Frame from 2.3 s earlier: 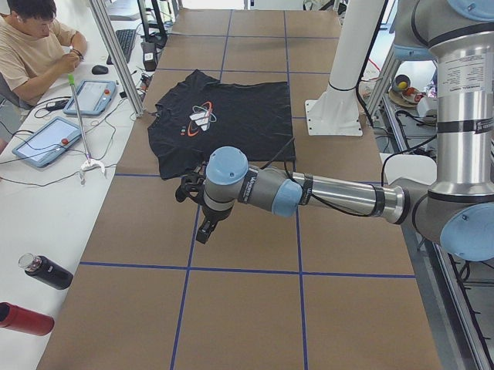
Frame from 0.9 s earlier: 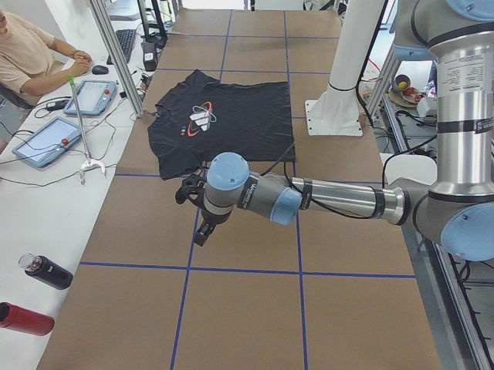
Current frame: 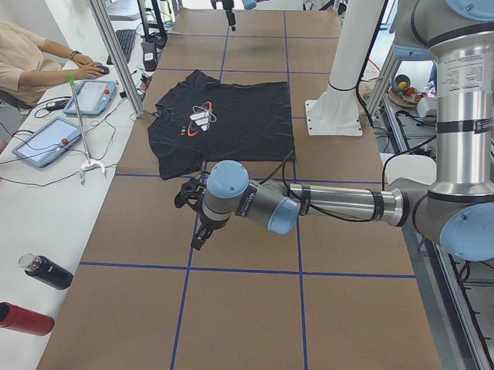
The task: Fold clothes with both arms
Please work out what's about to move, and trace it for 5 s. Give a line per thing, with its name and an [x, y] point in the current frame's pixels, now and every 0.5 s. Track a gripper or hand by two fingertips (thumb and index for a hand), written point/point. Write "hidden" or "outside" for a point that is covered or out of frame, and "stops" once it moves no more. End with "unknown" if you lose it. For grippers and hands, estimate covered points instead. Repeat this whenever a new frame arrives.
hand on the left: [99, 66]/[106, 70] [98, 66]/[106, 71] [98, 67]/[106, 71] [91, 65]/[99, 68] [85, 62]/[92, 65] [78, 60]/[84, 62] [65, 60]/[71, 62] [53, 60]/[58, 61] [43, 59]/[48, 59] [39, 54]/[44, 54] [34, 50]/[40, 49]
hand on the right: [88, 63]/[100, 64] [88, 63]/[100, 65] [88, 63]/[100, 66] [86, 62]/[96, 64] [84, 60]/[92, 63] [81, 58]/[87, 63] [68, 58]/[73, 64] [55, 57]/[60, 65] [45, 56]/[49, 64] [41, 53]/[44, 60] [38, 49]/[38, 55]
robot's left gripper: [199, 243]/[216, 220] [199, 242]/[215, 219] [199, 241]/[215, 218] [199, 240]/[216, 218] [199, 240]/[216, 217] [199, 240]/[216, 218] [199, 240]/[216, 217] [197, 237]/[214, 215] [195, 235]/[213, 213] [184, 212]/[200, 191] [176, 170]/[188, 151]
robot's right gripper: [235, 32]/[232, 27] [219, 48]/[216, 42] [205, 67]/[206, 60] [199, 72]/[201, 65] [198, 73]/[200, 68] [198, 71]/[198, 71] [193, 72]/[193, 72] [194, 86]/[194, 86] [193, 94]/[193, 94] [189, 99]/[192, 95] [194, 91]/[201, 86]

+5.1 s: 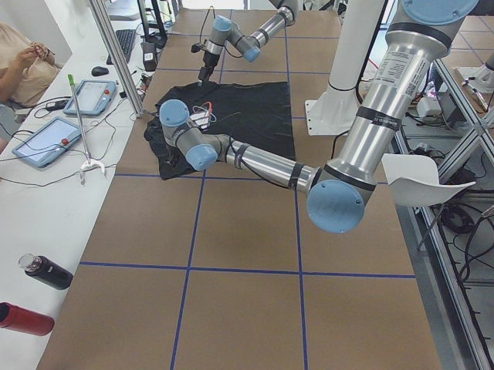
hand on the left: [33, 49]/[39, 48] [31, 48]/[37, 47] [28, 47]/[35, 47] [27, 46]/[34, 46] stops
hand on the right: [37, 49]/[37, 54] [36, 48]/[34, 52] [35, 47]/[31, 49] [34, 47]/[29, 47] [33, 46]/[28, 44] [33, 45]/[27, 42] [33, 44]/[29, 41] [33, 44]/[28, 41] stops
robot's left gripper: [174, 168]/[186, 150] [164, 179]/[174, 163] [159, 179]/[166, 166] [162, 178]/[166, 171] [162, 180]/[164, 174] [161, 179]/[163, 174] [162, 176]/[163, 176] [167, 155]/[167, 155] [178, 130]/[178, 130] [172, 129]/[172, 129] [171, 131]/[172, 126]
robot's right gripper: [200, 87]/[206, 83] [219, 74]/[223, 71] [223, 71]/[227, 68] [224, 72]/[228, 69] [225, 73]/[229, 70] [225, 74]/[229, 71] [225, 74]/[229, 71] stops

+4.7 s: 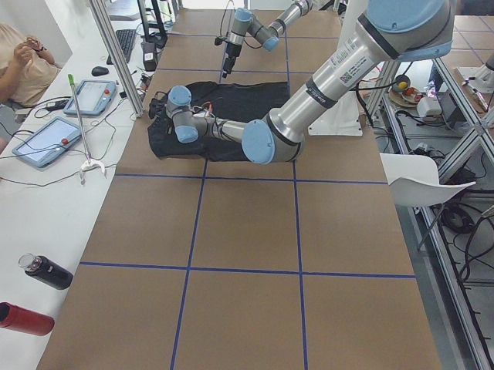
robot's left gripper: [170, 129]/[170, 128] [173, 131]/[176, 120] [190, 127]/[195, 109] [202, 124]/[206, 105] [205, 118]/[209, 99] [206, 118]/[210, 98] [205, 119]/[210, 100] [205, 120]/[209, 101] [205, 120]/[209, 101] [214, 119]/[215, 99] [248, 132]/[247, 112]
robot's right gripper: [225, 78]/[229, 74] [225, 78]/[229, 74] [240, 82]/[248, 78] [264, 81]/[272, 77] [274, 83]/[281, 79] [282, 87]/[288, 84] [284, 87]/[290, 83] [284, 85]/[289, 82] [286, 84]/[287, 84] [290, 81]/[290, 81] [296, 78]/[296, 78]

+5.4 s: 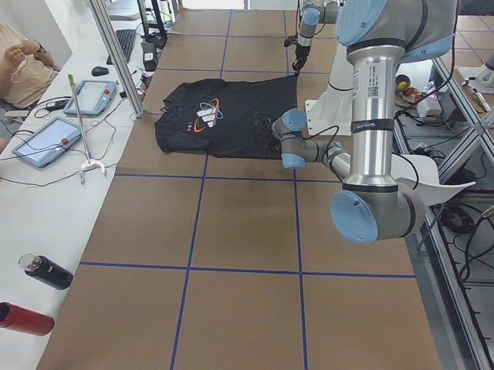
robot's left gripper: [267, 149]/[263, 131] [285, 159]/[278, 144] [296, 160]/[290, 148] [301, 161]/[296, 152] [300, 161]/[296, 154] [299, 159]/[297, 156] [298, 151]/[298, 151] [304, 141]/[304, 141] [312, 130]/[312, 130] [294, 122]/[294, 122] [253, 125]/[253, 125]
robot's right gripper: [297, 76]/[297, 76] [297, 76]/[297, 76] [297, 77]/[297, 76] [297, 77]/[297, 77] [297, 76]/[297, 76] [297, 76]/[297, 76] [297, 76]/[297, 76] [299, 73]/[299, 73] [302, 69]/[302, 69] [285, 66]/[285, 66] [256, 60]/[256, 60]

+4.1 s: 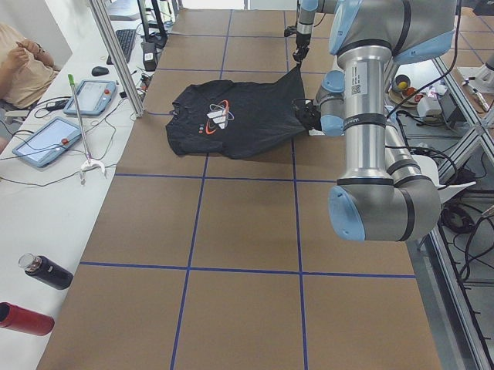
black printed t-shirt: [237, 116] [228, 116] [219, 117] [210, 118] [208, 118] stops
robot's left gripper: [310, 128]/[310, 128] [284, 122]/[284, 122] [242, 127]/[242, 127] [213, 129]/[213, 129] [192, 136]/[192, 136] [177, 147]/[177, 147] [174, 152]/[174, 152] [169, 156]/[168, 151] [164, 151]/[162, 143] stops
robot's right gripper: [299, 68]/[299, 68] [278, 65]/[278, 65] [248, 58]/[248, 58] [223, 53]/[223, 53] [202, 64]/[202, 64] [195, 72]/[195, 72] [193, 73]/[194, 72] [188, 74]/[193, 71] [202, 77]/[209, 74] [226, 79]/[235, 77] [234, 83]/[243, 81]

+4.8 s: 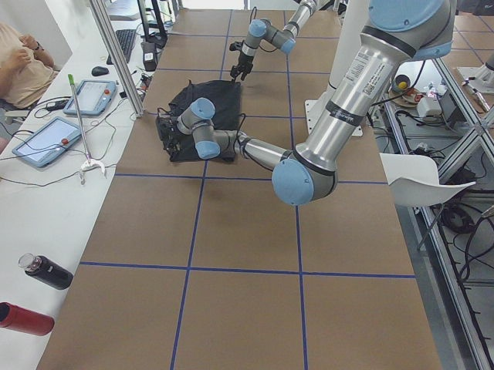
black printed t-shirt: [206, 121] [206, 121] [206, 121] [210, 119] [214, 117] [220, 114] [234, 111] [249, 108] [259, 106] stops
robot's left gripper: [166, 148]/[164, 140] [166, 149]/[164, 141] [167, 152]/[164, 144] [167, 156]/[165, 148] [168, 156]/[165, 148] [170, 148]/[168, 140] [184, 133]/[182, 124] [206, 124]/[204, 114] [236, 134]/[232, 123] [249, 144]/[245, 135] [253, 148]/[248, 139]
robot's right gripper: [233, 82]/[242, 80] [237, 86]/[245, 83] [238, 86]/[244, 84] [240, 86]/[241, 86] [243, 81]/[243, 81] [270, 81]/[270, 81] [309, 82]/[309, 82] [321, 79]/[325, 75] [287, 69]/[297, 67] [262, 67]/[273, 67] [258, 66]/[269, 66]

